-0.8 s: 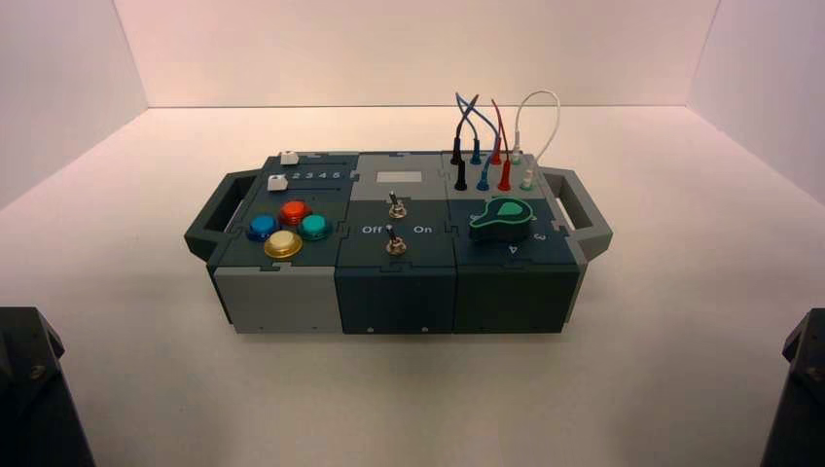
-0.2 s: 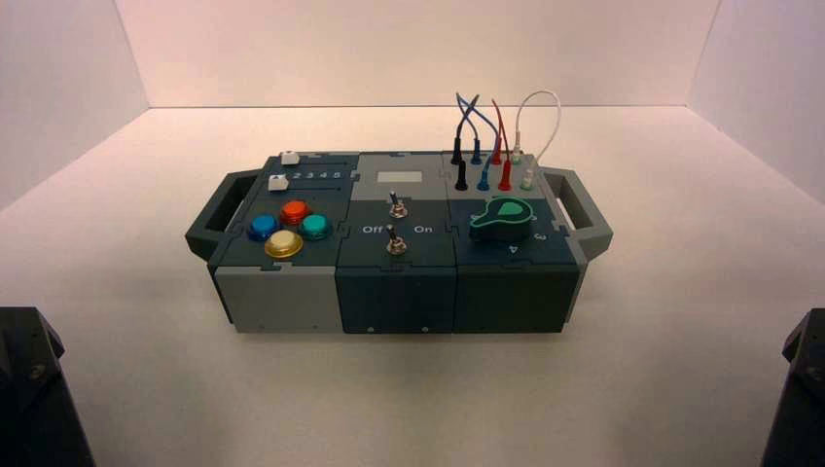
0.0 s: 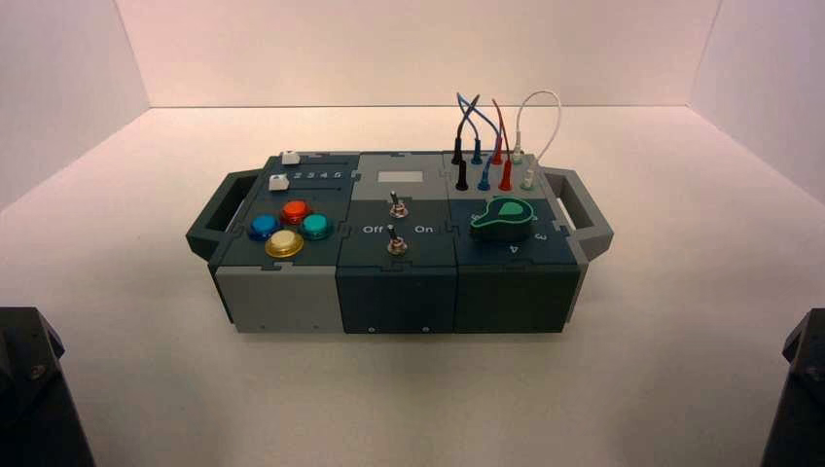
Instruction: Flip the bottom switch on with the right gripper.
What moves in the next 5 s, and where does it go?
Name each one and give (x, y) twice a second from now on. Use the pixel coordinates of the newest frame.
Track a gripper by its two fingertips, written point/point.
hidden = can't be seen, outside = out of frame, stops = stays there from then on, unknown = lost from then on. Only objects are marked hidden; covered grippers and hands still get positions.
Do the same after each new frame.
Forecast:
robot's left gripper: outside outside (145, 54)/(145, 54) (173, 92)/(173, 92) (201, 147)/(201, 147) (216, 174)/(217, 174) (226, 188)/(226, 188) (234, 200)/(235, 200) (236, 202)/(236, 202) (236, 206)/(237, 206) (236, 209)/(236, 209)
robot's right gripper: outside outside outside (655, 5)/(656, 6) (564, 59)/(565, 59) (492, 82)/(493, 82) (472, 96)/(473, 96) (423, 130)/(424, 130) (367, 189)/(368, 189) (370, 216)/(371, 216) (363, 213)/(364, 213)

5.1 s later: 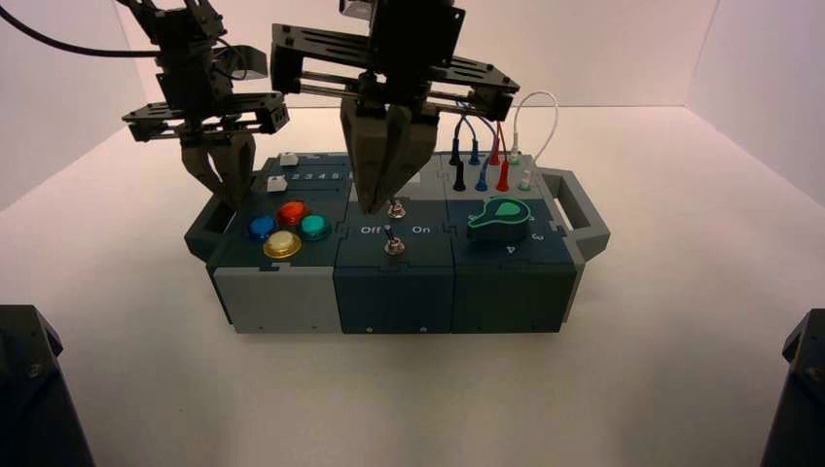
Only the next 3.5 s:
robot's right gripper: (360, 215)/(361, 215) (363, 221)/(364, 221) (367, 228)/(368, 228) (362, 237)/(363, 237) (370, 242)/(371, 242) (375, 246)/(376, 246) (396, 246)/(396, 246) (386, 225)/(387, 224)

